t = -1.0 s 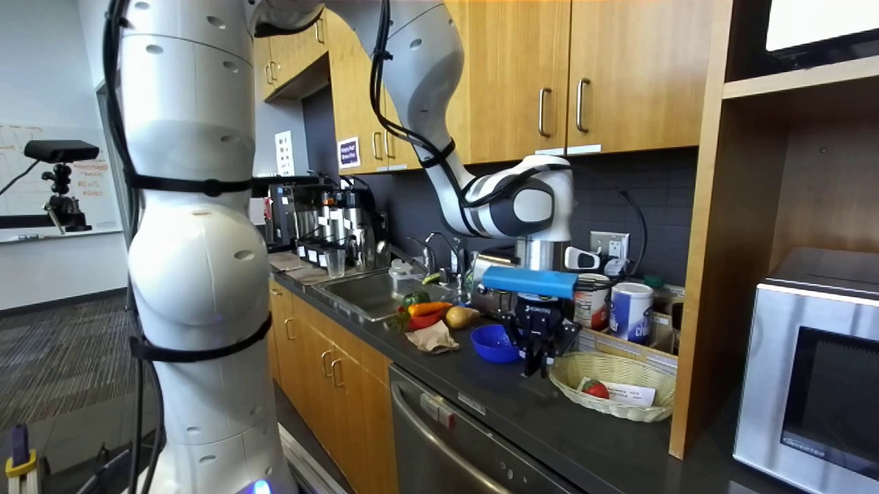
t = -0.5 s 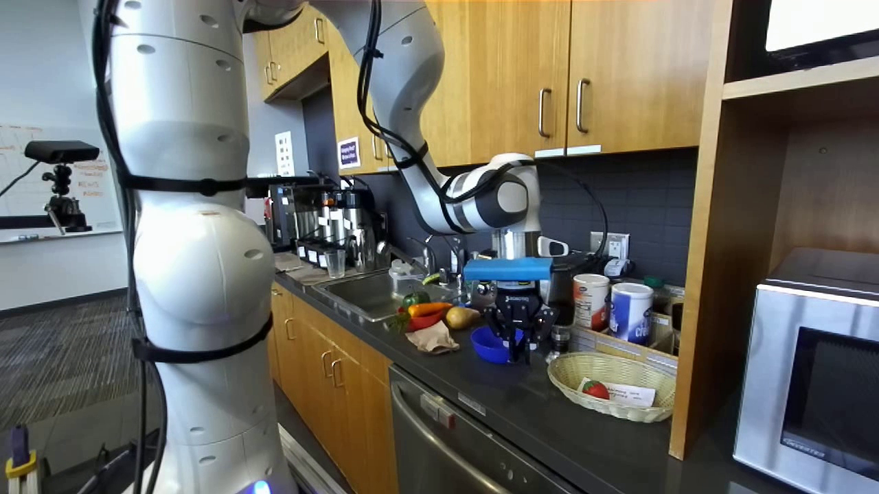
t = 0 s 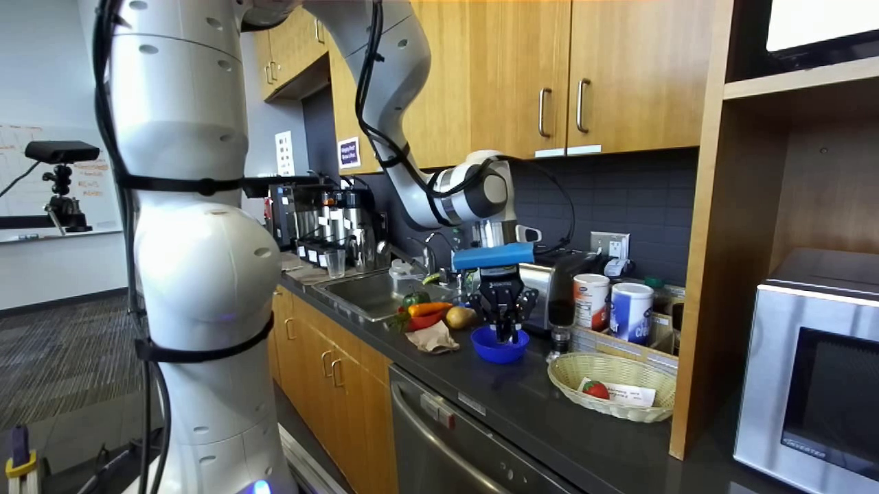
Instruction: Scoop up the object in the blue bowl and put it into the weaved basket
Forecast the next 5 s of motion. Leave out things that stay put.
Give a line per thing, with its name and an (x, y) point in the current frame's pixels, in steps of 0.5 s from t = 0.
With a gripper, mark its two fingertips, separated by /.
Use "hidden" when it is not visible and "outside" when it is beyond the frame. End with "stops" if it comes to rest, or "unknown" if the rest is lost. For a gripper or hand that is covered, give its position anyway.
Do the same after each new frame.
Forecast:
gripper: (515, 342)/(503, 343) (508, 337)/(496, 338) (508, 349)/(497, 350) (511, 358)/(499, 358) (513, 362)/(502, 363) (516, 363)/(503, 364) (527, 358)/(494, 359) (530, 348)/(488, 351) (523, 344)/(480, 346) (514, 348)/(471, 347) (510, 350)/(466, 348)

